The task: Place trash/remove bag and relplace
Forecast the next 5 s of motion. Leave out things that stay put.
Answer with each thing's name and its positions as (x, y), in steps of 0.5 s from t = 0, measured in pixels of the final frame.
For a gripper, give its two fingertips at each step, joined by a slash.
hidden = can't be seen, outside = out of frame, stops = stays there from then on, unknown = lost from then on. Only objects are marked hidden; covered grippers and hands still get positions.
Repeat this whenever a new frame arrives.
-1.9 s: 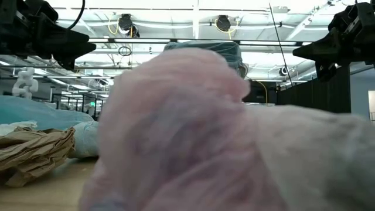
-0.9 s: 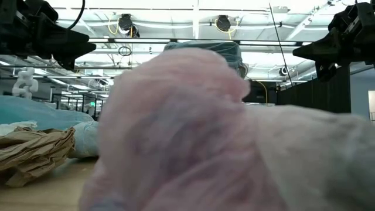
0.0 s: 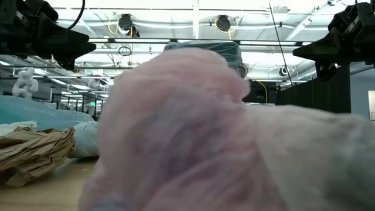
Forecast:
robot's right gripper: (293, 54)/(293, 54) (293, 54)/(293, 54) (293, 54)/(293, 54) (293, 54)/(293, 54) (298, 26)/(298, 26) (299, 48)/(299, 48) (331, 72)/(331, 73) (346, 90)/(342, 93) (329, 131)/(325, 129) (327, 115)/(327, 115) (281, 31)/(281, 31)

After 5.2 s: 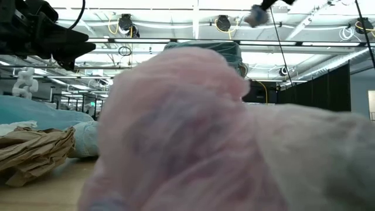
crumpled blue-gray wrapper: (256, 16) (220, 25) hidden hidden hidden hidden hidden hidden hidden hidden hidden
robot's right gripper: (255, 14)/(255, 14) (211, 44)/(211, 45) (215, 42)/(218, 44) (261, 24)/(263, 28) (334, 55)/(336, 60) outside outside outside outside outside (358, 26)/(358, 26)

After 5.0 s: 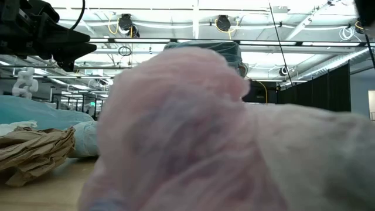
gray paper scrap: hidden (279, 18) (203, 21) hidden hidden hidden hidden hidden hidden hidden hidden
robot's left gripper: (95, 49)/(89, 40) (95, 49)/(89, 40) (95, 49)/(89, 40) (95, 49)/(89, 40) (95, 49)/(89, 40) (95, 49)/(89, 40) (95, 49)/(89, 40) (95, 49)/(89, 40) (95, 50)/(89, 42) (96, 56)/(90, 48) (96, 56)/(90, 49)
robot's right gripper: (358, 26)/(358, 26) (239, 13)/(239, 13) (197, 18)/(197, 18) (200, 45)/(203, 46) (219, 43)/(223, 47) (272, 28)/(275, 32) (332, 65)/(332, 70) (357, 87)/(351, 93) (366, 102)/(351, 105) outside outside

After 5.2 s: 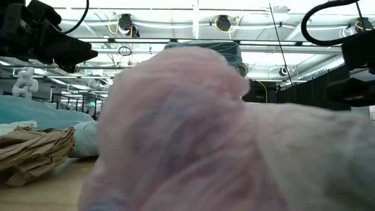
small crumpled brown paper: hidden hidden (254, 21) (214, 26) hidden hidden hidden hidden hidden hidden hidden
robot's left gripper: (96, 55)/(90, 49) (96, 55)/(90, 49) (96, 55)/(90, 49) (96, 55)/(90, 49) (96, 41)/(92, 35) (104, 28)/(102, 23) (120, 38)/(120, 36) (126, 76)/(126, 74) (122, 96)/(124, 95) (120, 110)/(124, 111) (120, 126)/(125, 127)
robot's right gripper: outside (357, 92)/(357, 92) (252, 22)/(252, 22) (199, 11)/(199, 11) (194, 52)/(196, 53) (202, 60)/(207, 61) (232, 25)/(237, 28) (276, 7)/(281, 12) (323, 57)/(329, 66) (311, 84)/(315, 95) (307, 79)/(311, 90)

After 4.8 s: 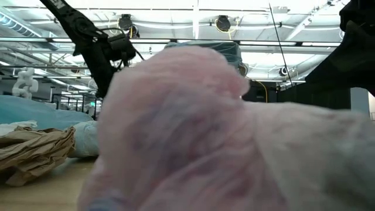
small crumpled brown paper: hidden hidden hidden (139, 35) (188, 19) (207, 28) hidden hidden hidden hidden hidden
robot's left gripper: (121, 118)/(126, 118) (120, 133)/(122, 134) (112, 105)/(112, 105) (136, 41)/(136, 41) (186, 26)/(187, 25) (200, 37)/(203, 33) (198, 40)/(200, 35) (174, 54)/(177, 52) (154, 70)/(157, 68) (140, 116)/(142, 115) (150, 115)/(153, 114)

